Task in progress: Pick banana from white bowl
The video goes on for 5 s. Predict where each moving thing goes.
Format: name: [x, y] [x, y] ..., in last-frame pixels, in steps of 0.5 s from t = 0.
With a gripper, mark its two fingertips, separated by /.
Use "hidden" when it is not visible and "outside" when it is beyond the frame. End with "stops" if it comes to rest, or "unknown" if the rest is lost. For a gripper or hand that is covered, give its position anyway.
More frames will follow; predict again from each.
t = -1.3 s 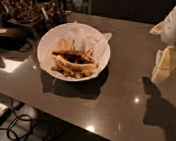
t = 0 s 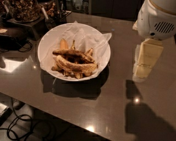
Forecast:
robot gripper with yellow fingers: [138, 81]/[134, 28] [124, 86]/[119, 31] [110, 89]/[107, 33] [98, 88]/[98, 34] [90, 85]/[90, 34] [84, 82]/[84, 34] [80, 79]/[80, 33] [78, 77]/[78, 33] [78, 74]/[78, 36] [77, 73]/[78, 37] [78, 73]/[78, 40]

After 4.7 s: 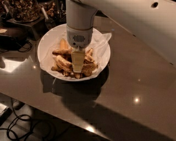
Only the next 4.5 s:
brown-spotted banana: [76, 67] [76, 67] [76, 67] [76, 67] [76, 67] [77, 65] [78, 63] [80, 64] [82, 70] [98, 71]
robot gripper with yellow fingers: [77, 72]/[78, 38] [78, 74]/[78, 42] [79, 77]/[79, 48] [81, 76]/[81, 59] [82, 76]/[82, 64] [84, 75]/[84, 63] [86, 74]/[86, 62] [88, 75]/[89, 63] [92, 83]/[94, 69] [108, 83]/[109, 69]

